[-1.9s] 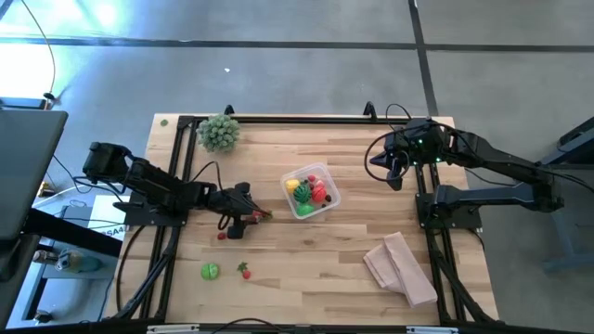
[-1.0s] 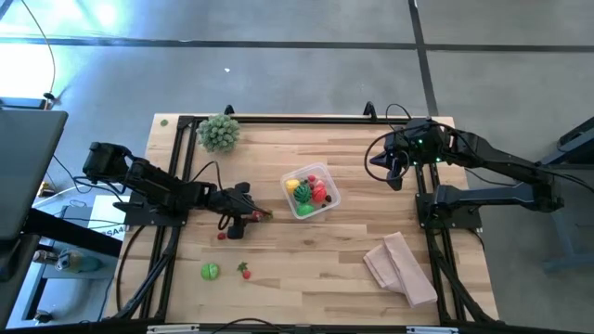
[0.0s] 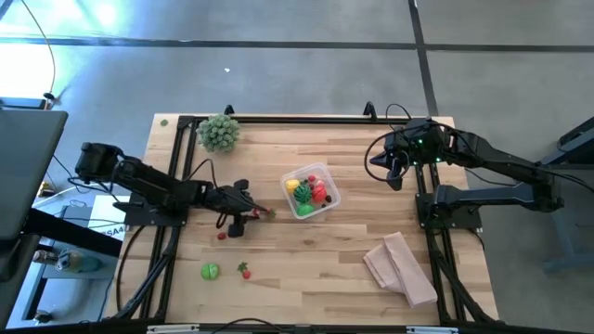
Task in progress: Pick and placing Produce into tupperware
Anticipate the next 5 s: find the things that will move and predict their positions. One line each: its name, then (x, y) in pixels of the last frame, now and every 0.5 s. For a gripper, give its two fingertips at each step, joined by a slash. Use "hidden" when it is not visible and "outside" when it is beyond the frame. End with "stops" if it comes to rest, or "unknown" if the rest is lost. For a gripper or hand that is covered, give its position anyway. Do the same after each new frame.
small red berry: (256, 212) (261, 202) (283, 180) (306, 174) (312, 179) (313, 180) stops
robot's left gripper: (260, 210)/(260, 218) (265, 199)/(265, 209) (287, 176)/(287, 185) (307, 174)/(307, 180) (311, 177)/(311, 184) (310, 179)/(310, 186) (307, 178)/(307, 186) (299, 178)/(299, 188) (284, 183)/(282, 196) (267, 195)/(267, 207) (264, 198)/(266, 214)

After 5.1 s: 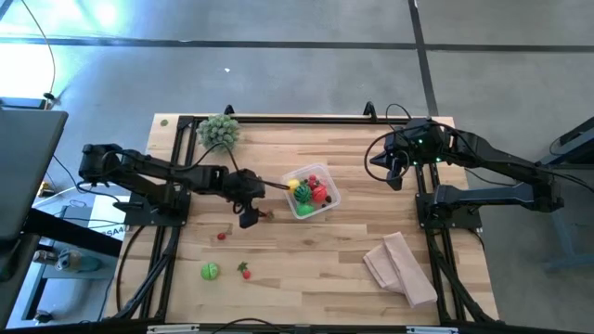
toy strawberry: (268, 214) (268, 214) (268, 214) (268, 214) (269, 213) (269, 212) (269, 211) (272, 204) (276, 197) (288, 191) (300, 184)
robot's left gripper: (264, 199)/(266, 216) (268, 202)/(269, 220) (269, 203)/(270, 220) (270, 204)/(271, 220) (270, 206)/(270, 218) (270, 208)/(270, 216) (270, 208)/(271, 216) (271, 208)/(272, 216) (279, 193)/(279, 203) (299, 171)/(299, 181) (312, 173)/(312, 180)

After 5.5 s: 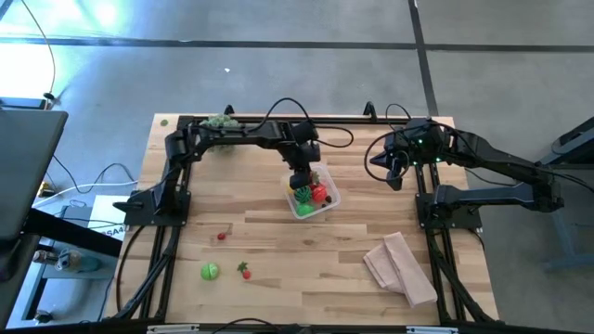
robot's left gripper: (311, 176)/(311, 183) (311, 178)/(310, 186) (308, 181)/(308, 188) (309, 180)/(308, 189) (308, 177)/(309, 188) (303, 170)/(303, 181) (283, 180)/(283, 194) (262, 194)/(265, 208) (244, 202)/(247, 216) (233, 208)/(237, 221) (222, 218)/(227, 229)

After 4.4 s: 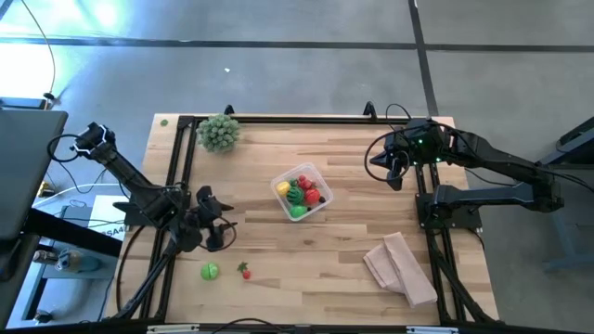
robot's left gripper: (234, 209)/(238, 222) (225, 215)/(230, 226) (217, 223)/(223, 233) (217, 230)/(222, 241) (218, 230)/(223, 241) (219, 231)/(224, 243) (220, 231)/(225, 243) (220, 232)/(223, 240) stops

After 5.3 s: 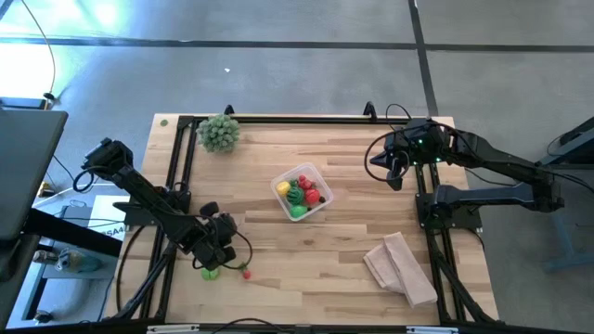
robot's left gripper: (234, 228)/(236, 233) (267, 203)/(270, 209) (302, 187)/(302, 192) (309, 193)/(309, 198) (311, 193)/(311, 198) (311, 192)/(311, 200) (306, 192)/(306, 203) (273, 209)/(273, 222) (246, 248)/(244, 261) (246, 259)/(241, 272) (249, 266)/(243, 278)

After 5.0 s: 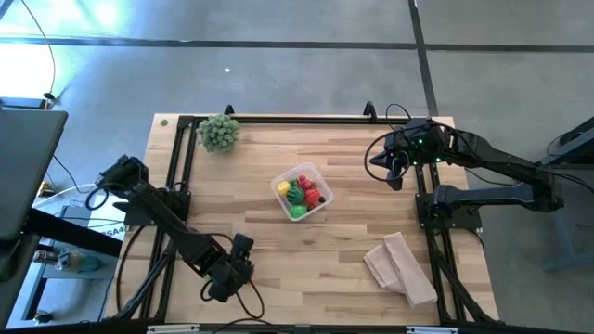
strawberry with green leaves: hidden hidden hidden hidden hidden hidden hidden (281, 252) (297, 201) (306, 171) (303, 174)
robot's left gripper: (249, 266)/(243, 278) (250, 272)/(244, 283) (250, 272)/(244, 283) (250, 271)/(244, 282) (249, 273)/(244, 281) (248, 273)/(245, 280) (256, 264)/(253, 271) (287, 247)/(285, 255) (311, 184)/(311, 193) (307, 169)/(308, 176) (305, 173)/(306, 179)

